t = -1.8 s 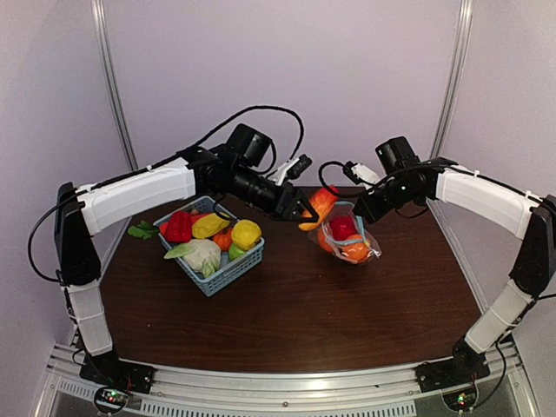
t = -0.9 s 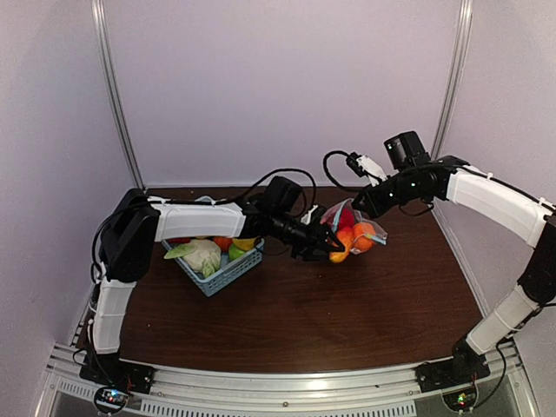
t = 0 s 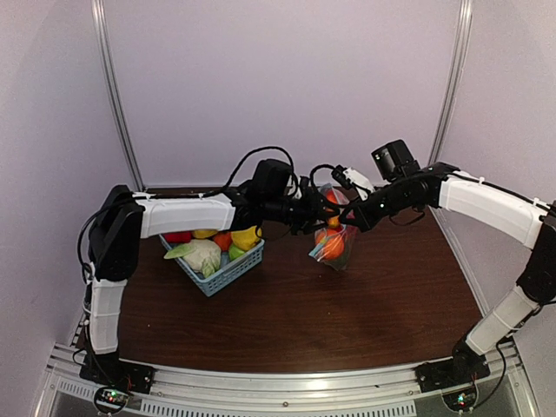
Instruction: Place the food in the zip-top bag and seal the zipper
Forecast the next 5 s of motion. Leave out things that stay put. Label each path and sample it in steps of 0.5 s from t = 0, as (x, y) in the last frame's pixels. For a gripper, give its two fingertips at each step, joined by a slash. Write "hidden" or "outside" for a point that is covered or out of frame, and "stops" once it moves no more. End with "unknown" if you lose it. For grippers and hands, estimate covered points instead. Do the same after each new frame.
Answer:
clear zip-top bag with blue zipper: (334, 229) (340, 239) (344, 225) (341, 224) (340, 223) (345, 227) (331, 257) (317, 269) (315, 272) (315, 274) (313, 278)
orange-red mango: (332, 209) (334, 221) (340, 222) (336, 217) (336, 214) (339, 211) (335, 234) (327, 245) (332, 254) (334, 258) (333, 263)
round orange fruit: (329, 244) (345, 253) (349, 243) (347, 240) (346, 237) (344, 240) (323, 263) (306, 272) (300, 271) stops
red apple: (344, 228) (342, 231) (337, 211) (337, 208) (337, 206) (352, 222) (344, 254) (334, 268) (329, 280) (330, 281) (325, 287)
dark green vegetable: (339, 258) (353, 267) hidden hidden hidden (346, 262) (318, 288) (298, 297) (282, 288) (284, 291) (280, 291)
robot's left gripper: (331, 223)/(339, 213) (322, 213)/(347, 199) (328, 219)/(352, 222) (330, 244)/(347, 245) (343, 245)/(353, 245) (337, 244)/(337, 244) (310, 254)/(310, 255) (290, 260)/(290, 261) (288, 249)/(288, 249) (286, 251)/(286, 252) (284, 252)/(284, 252)
robot's right gripper: (340, 221)/(340, 221) (349, 214)/(349, 214) (352, 203)/(352, 203) (348, 206)/(348, 206) (349, 198)/(349, 198) (358, 204)/(360, 204) (365, 205)/(374, 203) (351, 223)/(361, 214) (330, 235)/(334, 219) (324, 259)/(327, 242) (321, 263)/(328, 248)

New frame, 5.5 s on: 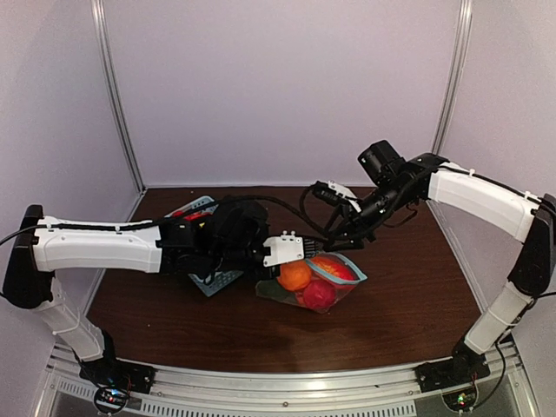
clear zip-top bag with blue zipper: (311, 282) (313, 291) (312, 296) (309, 295) (310, 294) (313, 293) (317, 292) (317, 292) (318, 290) (316, 290) (312, 291)
orange-red mango: (332, 268) (330, 275) (326, 278) (323, 277) (322, 275) (325, 274) (328, 274) stops
round orange fruit: (294, 275) (295, 290) (294, 298) (292, 298) (293, 297) (297, 295) (301, 295) (301, 294) (301, 292) (299, 291) (295, 290)
red apple: (319, 295) (324, 303) (325, 307) (323, 306) (325, 304) (329, 303) (334, 304) (334, 304) (334, 301) (330, 299) (325, 299)
dark green vegetable: (273, 290) (282, 308) (283, 317) (280, 319) (284, 319) (290, 318) (295, 316) (295, 316) (295, 314) (290, 311) (282, 310)
robot's left gripper: (285, 250)/(285, 251) (281, 272)/(281, 272) (276, 280)/(276, 280) (273, 282)/(274, 283) (272, 276)/(274, 285) (264, 274)/(270, 296) (273, 270)/(280, 286) (278, 266)/(283, 278) (282, 277)/(283, 279) stops
robot's right gripper: (324, 250)/(323, 236) (325, 268)/(320, 248) (363, 286)/(360, 265) (357, 285)/(356, 270) (353, 274)/(353, 274) (358, 275)/(358, 275) (360, 273)/(360, 273) (361, 274)/(361, 274) (361, 274)/(361, 274) (368, 266)/(368, 266) (363, 257)/(362, 245)

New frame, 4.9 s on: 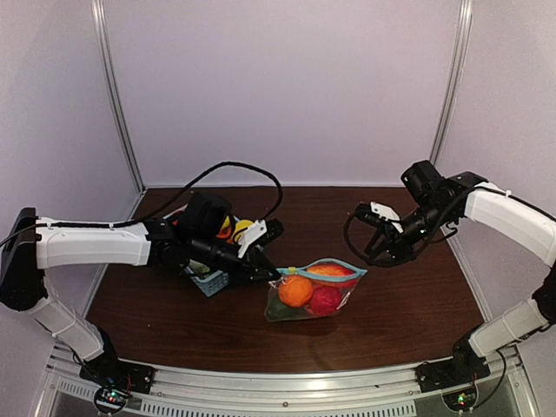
clear zip-top bag with blue zipper: (313, 291) (308, 294) (306, 295) (305, 295) (302, 295) (300, 294) (296, 290) (304, 283) (311, 284) (314, 296) (318, 293)
orange-red mango: (330, 273) (328, 275) (328, 276) (326, 276) (325, 277) (324, 278) (318, 272) (324, 265) (329, 267) (333, 280) (336, 277)
round orange fruit: (295, 290) (293, 291) (292, 292) (290, 292) (287, 290) (285, 289) (282, 285) (288, 278) (294, 280) (297, 293) (300, 290)
red apple: (325, 299) (323, 299) (321, 299) (320, 299) (317, 300) (314, 301) (313, 295) (321, 288) (325, 291) (329, 302) (331, 297)
dark green vegetable: (282, 309) (280, 312) (278, 313) (276, 312) (271, 310) (268, 308) (268, 307) (281, 302) (285, 304) (290, 315) (293, 311)
robot's left gripper: (279, 276)/(279, 277) (278, 277)/(278, 277) (278, 278)/(278, 278) (275, 276)/(275, 276) (275, 273)/(275, 273) (274, 272)/(274, 272) (266, 267)/(266, 267) (263, 263)/(263, 263) (268, 263)/(268, 263) (267, 251)/(282, 283) (301, 265)/(309, 287)
robot's right gripper: (367, 263)/(366, 253) (316, 271)/(312, 257) (294, 277)/(290, 263) (290, 274)/(287, 265) (289, 275)/(285, 263) (286, 270)/(285, 267) (295, 263)/(295, 262) (317, 253)/(317, 252) (332, 254)/(332, 254) (338, 269)/(338, 268) (331, 263)/(331, 263)

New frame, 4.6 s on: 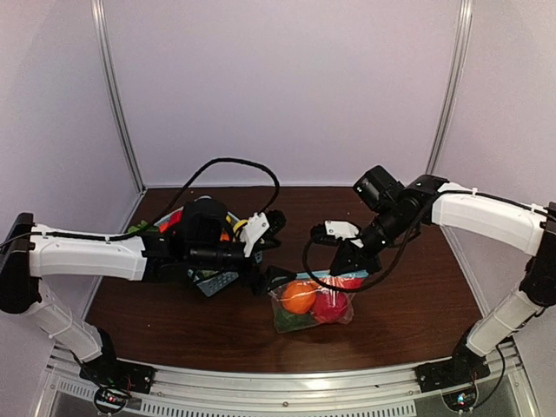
orange-red mango: (334, 284) (336, 278) (336, 284) (338, 288) (330, 289) (331, 288) (335, 288) (335, 292) (332, 293) stops
round orange fruit: (298, 297) (300, 291) (299, 298) (298, 301) (294, 301) (295, 301) (297, 301) (295, 303) (291, 304) stops
red apple: (330, 306) (331, 298) (331, 304) (330, 310) (325, 311) (324, 311) (327, 310) (325, 314) (322, 315) stops
dark green vegetable: (292, 319) (293, 311) (291, 316) (288, 319) (282, 317) (283, 318) (287, 319) (285, 321) (283, 323) (283, 328) (283, 328)
robot's left gripper: (280, 245)/(295, 277) (309, 269)/(312, 280) (312, 280)/(312, 280) (312, 284)/(312, 285) (309, 286)/(309, 287) (308, 285)/(308, 286) (319, 285)/(319, 285) (318, 284)/(318, 284) (311, 285)/(312, 285) (306, 276)/(311, 291) (306, 286)/(309, 294)
robot's right gripper: (333, 272)/(333, 271) (332, 265)/(332, 265) (342, 259)/(341, 247) (349, 272)/(347, 258) (353, 297)/(350, 282) (349, 279)/(349, 279) (351, 281)/(351, 279) (337, 284)/(333, 268) (335, 289)/(332, 272) (335, 286)/(335, 284) (336, 286)/(336, 286)

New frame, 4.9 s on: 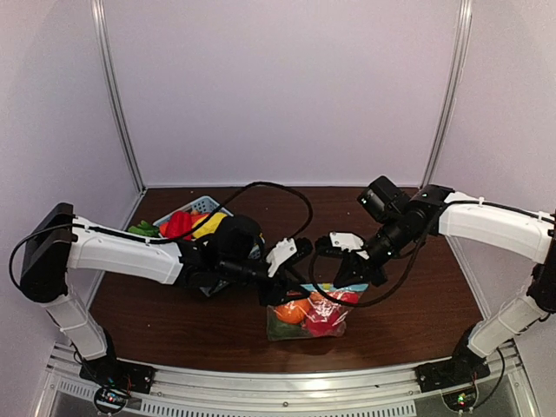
clear zip-top bag with blue zipper: (312, 310) (310, 311) (308, 310) (306, 308) (304, 305) (302, 304) (310, 293) (324, 272) (332, 264) (333, 260) (332, 259)
orange-red mango: (333, 296) (331, 295) (329, 293) (327, 290) (324, 288) (321, 287) (328, 276) (340, 260) (340, 266) stops
round orange fruit: (292, 308) (292, 307) (290, 307) (288, 306) (285, 304) (283, 303) (292, 292) (309, 268) (330, 252) (339, 245) (338, 243)
red apple: (323, 318) (323, 318) (322, 317) (319, 313) (317, 311) (316, 310) (323, 299) (336, 278) (346, 272) (350, 268) (351, 264)
dark green vegetable: (283, 328) (282, 328) (281, 328) (281, 326) (279, 325) (277, 326) (286, 314) (299, 287) (307, 258) (310, 246) (309, 245)
robot's left gripper: (305, 283)/(308, 295) (308, 289)/(308, 290) (305, 288)/(305, 289) (305, 287)/(305, 288) (297, 281)/(297, 281) (296, 281)/(296, 282) (297, 283)/(297, 284) (324, 229)/(324, 229) (329, 264)/(329, 268) (317, 281)/(319, 316) (249, 185)/(275, 213)
robot's right gripper: (336, 286)/(336, 286) (334, 290)/(331, 279) (326, 286)/(324, 277) (323, 284)/(322, 282) (332, 272)/(332, 271) (346, 272)/(346, 271) (350, 274)/(349, 267) (381, 226)/(384, 216) (387, 232)/(391, 220) (385, 229)/(390, 218) (399, 190)/(424, 179)

